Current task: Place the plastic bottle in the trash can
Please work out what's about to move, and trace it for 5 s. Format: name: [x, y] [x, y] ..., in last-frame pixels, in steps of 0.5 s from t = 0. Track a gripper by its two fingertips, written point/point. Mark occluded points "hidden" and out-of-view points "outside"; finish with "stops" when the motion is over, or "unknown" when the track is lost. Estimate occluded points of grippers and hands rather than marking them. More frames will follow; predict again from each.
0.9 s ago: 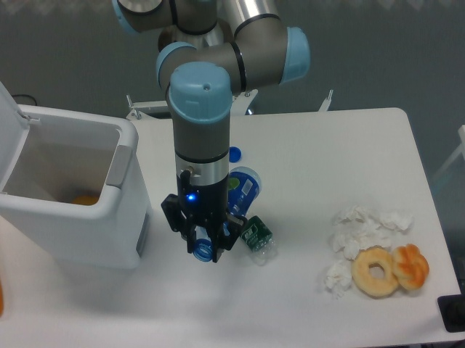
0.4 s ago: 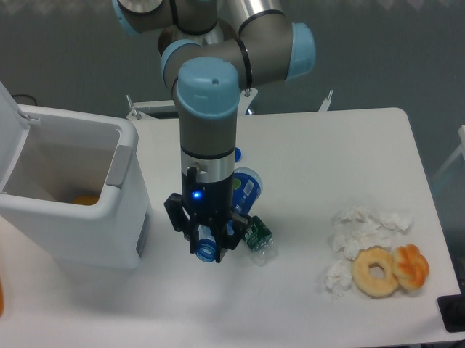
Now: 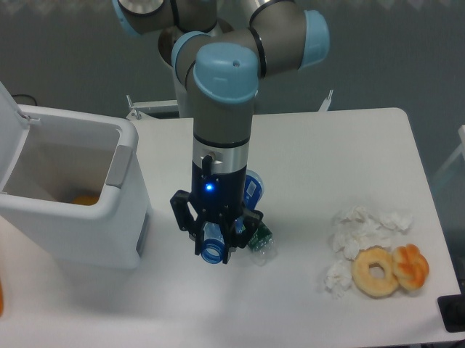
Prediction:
blue plastic bottle: [235, 207] [234, 194] [210, 166] [153, 136] [102, 118] [70, 124] [55, 137] [52, 143] [49, 149] [51, 153] [57, 161]
gripper: [225, 258]/[205, 253] [236, 241]/[212, 235] [219, 206]/[194, 199] [153, 159]/[126, 146] [85, 127]/[58, 111] [47, 140]/[22, 122] [22, 161]/outside [18, 169]/outside [24, 177]/[4, 159] [24, 181]/[4, 162] [30, 191]/[10, 172]

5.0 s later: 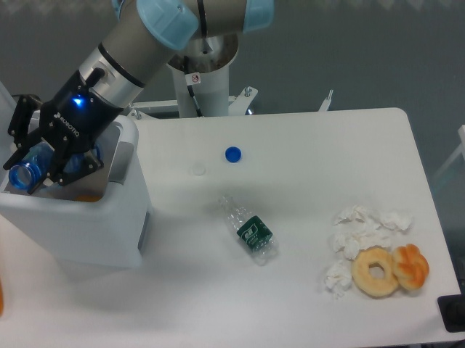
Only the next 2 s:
blue plastic bottle: [57, 161] [60, 165] [70, 190] [82, 190] [84, 199]
gripper: [30, 191]/[10, 172] [36, 195]/[14, 174] [41, 194]/[18, 171] [47, 195]/[16, 164] [119, 202]/[70, 164]

